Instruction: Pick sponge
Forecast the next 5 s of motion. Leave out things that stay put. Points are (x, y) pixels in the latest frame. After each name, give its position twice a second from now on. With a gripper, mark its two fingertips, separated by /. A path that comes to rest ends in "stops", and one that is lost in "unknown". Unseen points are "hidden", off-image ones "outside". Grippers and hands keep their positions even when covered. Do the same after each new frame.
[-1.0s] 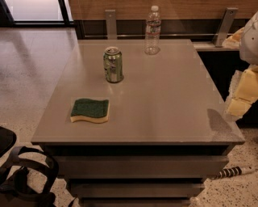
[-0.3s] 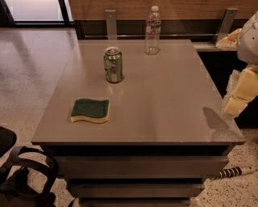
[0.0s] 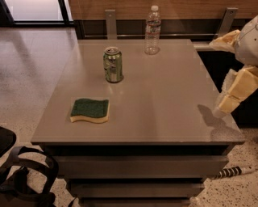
robot gripper: (210, 44)/(216, 115) (184, 49)/(184, 118) (156, 56)/(146, 120) (140, 62)/(130, 123) (125, 69)/(113, 125) (113, 74)/(101, 127) (110, 76)/(98, 129) (106, 80)/(94, 131) (102, 85)/(90, 135) (95, 93)/(88, 134) (90, 99)/(85, 131)

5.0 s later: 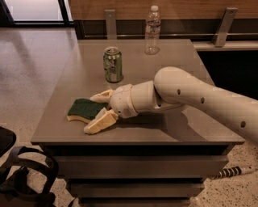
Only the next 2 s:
green and yellow sponge: (87, 112) (87, 113) (87, 113) (90, 104) (97, 87)
robot gripper: (90, 99)/(85, 131) (90, 101)/(85, 129) (90, 101)/(85, 129) (93, 91)/(89, 117) (100, 74)/(96, 100)

